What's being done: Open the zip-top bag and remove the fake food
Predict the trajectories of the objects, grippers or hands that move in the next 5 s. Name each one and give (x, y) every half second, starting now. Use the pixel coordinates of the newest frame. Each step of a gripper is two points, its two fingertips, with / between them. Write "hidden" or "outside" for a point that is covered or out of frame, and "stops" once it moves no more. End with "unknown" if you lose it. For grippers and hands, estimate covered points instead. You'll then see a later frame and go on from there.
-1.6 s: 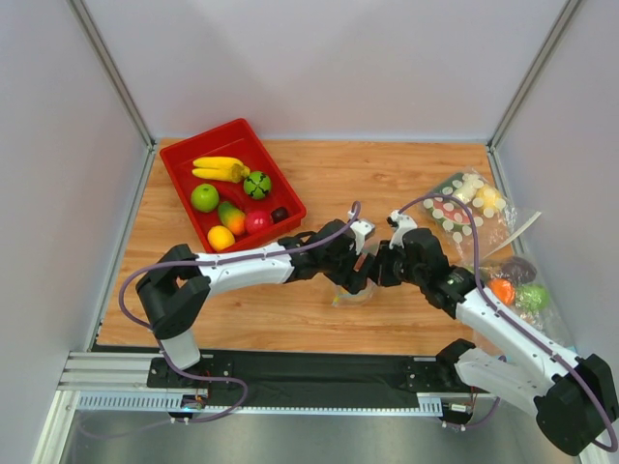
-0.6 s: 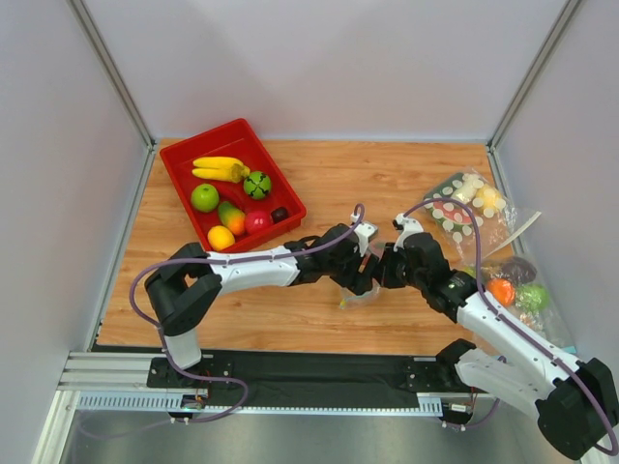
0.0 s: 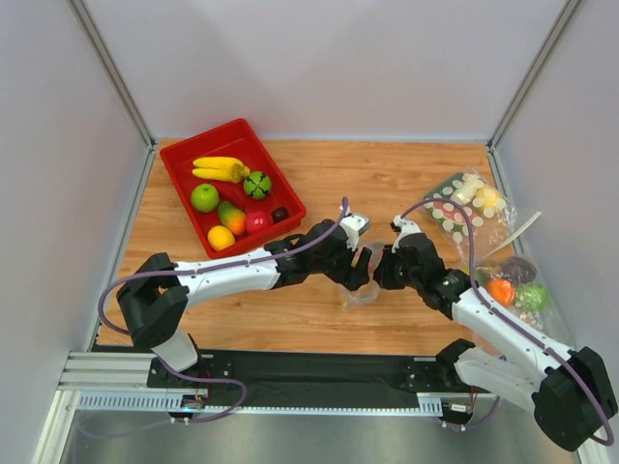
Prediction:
yellow-orange fake peach: (359, 265) (326, 230) (296, 199) (277, 194) (275, 199) stops
robot's left gripper: (347, 265)/(368, 279) (338, 247)/(359, 260) (272, 196)/(296, 202) (264, 186)/(288, 188) (264, 197)/(287, 198) (262, 196)/(290, 198) (279, 177)/(309, 188) (340, 240)/(355, 253) (356, 262)/(368, 272) stops

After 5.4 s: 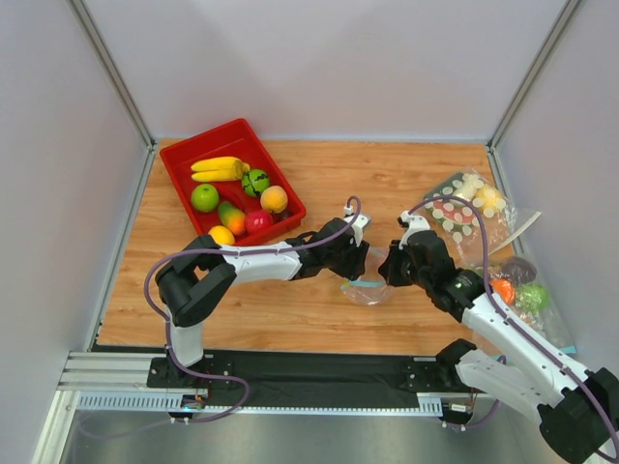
clear zip-top bag with blue seal: (368, 276) (367, 275) (368, 274) (371, 276) (373, 282) (373, 287) (376, 290) (379, 289) (378, 290) (376, 288) (367, 280)
pink fake peach: (373, 260) (375, 260) (382, 262) (382, 265) (378, 278) (379, 283) (380, 284) (381, 284) (379, 281) (365, 277) (336, 259)
robot's left gripper: (351, 263)/(364, 270) (348, 266)/(361, 273) (349, 265)/(362, 272) (353, 260)/(366, 267) (368, 252)/(381, 259) (363, 272)/(378, 282) (367, 273)/(386, 285) (373, 274)/(391, 284) (372, 274)/(388, 283) (358, 275)/(374, 286) (333, 258)/(350, 267)
robot's right gripper: (380, 269)/(380, 269) (379, 258)/(394, 258) (385, 246)/(397, 248) (383, 245)/(384, 245) (387, 265)/(387, 265) stops

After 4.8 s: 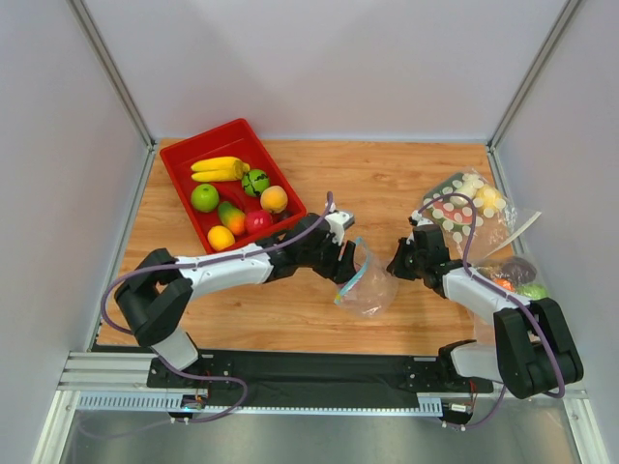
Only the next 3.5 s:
clear zip-top bag with blue seal: (368, 280) (366, 279) (366, 278) (366, 278) (366, 279) (364, 278) (354, 274) (350, 273)
pink fake peach: (346, 269) (314, 239) (275, 211) (245, 197) stops
robot's left gripper: (339, 265)/(355, 275) (322, 245)/(339, 254) (250, 201)/(270, 200) (230, 189)/(250, 186) (222, 195)/(251, 191) (217, 192)/(247, 187) (218, 203)/(250, 200) (206, 214)/(240, 214)
robot's right gripper: (388, 268)/(388, 268) (388, 268)/(388, 268) (388, 268)/(388, 268) (388, 268)/(388, 268) (388, 269)/(388, 269) (388, 267)/(389, 268) (385, 250)/(402, 252) (398, 226)/(431, 229)

